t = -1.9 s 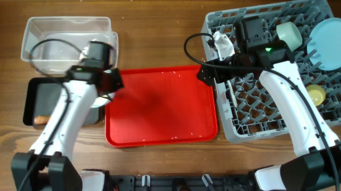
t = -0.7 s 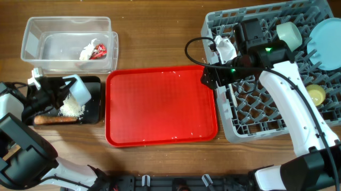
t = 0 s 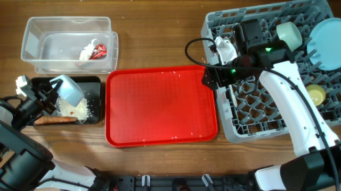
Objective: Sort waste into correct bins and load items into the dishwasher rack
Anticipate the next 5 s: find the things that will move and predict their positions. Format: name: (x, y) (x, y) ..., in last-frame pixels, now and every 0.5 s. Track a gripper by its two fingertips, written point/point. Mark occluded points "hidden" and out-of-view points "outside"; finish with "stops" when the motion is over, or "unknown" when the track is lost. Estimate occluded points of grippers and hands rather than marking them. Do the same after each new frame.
light blue bowl: (68, 90) (68, 90) (75, 89) (121, 91) (168, 93) (186, 94) (186, 94) (202, 69) (237, 49) (272, 30) hidden
robot's left gripper: (61, 80)/(61, 80) (61, 80)/(61, 80) (68, 79)/(68, 79) (135, 74)/(135, 74) (169, 81)/(178, 83) (95, 93)/(109, 84) (87, 95)/(102, 85) stops
robot's right gripper: (203, 82)/(222, 76) (204, 82)/(222, 76) (204, 82)/(222, 76) (206, 82)/(225, 76) (207, 80)/(228, 76) (194, 76)/(214, 71) (198, 92)/(204, 92) (229, 50)/(230, 50) (306, 22)/(307, 22) (282, 30)/(282, 30) (248, 49)/(271, 41)

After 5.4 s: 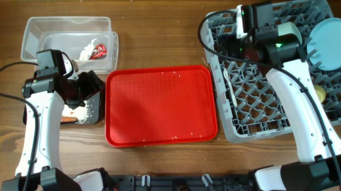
robot's left gripper: (86, 96)/(103, 83) (90, 110)/(115, 100) (76, 109)/(104, 99) (73, 111)/(102, 102) (73, 111)/(102, 102) (73, 112)/(102, 102) (73, 112)/(102, 102) (73, 112)/(102, 102) (72, 112)/(102, 103) (78, 106)/(105, 102) (84, 101)/(112, 100)
robot's right gripper: (219, 49)/(248, 43) (241, 57)/(269, 61) (254, 75)/(285, 77) (253, 88)/(285, 91) (253, 88)/(284, 91) (248, 87)/(279, 85) (241, 99)/(271, 97) stops

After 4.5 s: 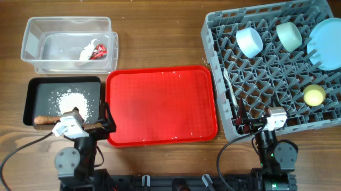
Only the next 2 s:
robot's left gripper: (78, 106)/(105, 102) (84, 101)/(112, 100) stops

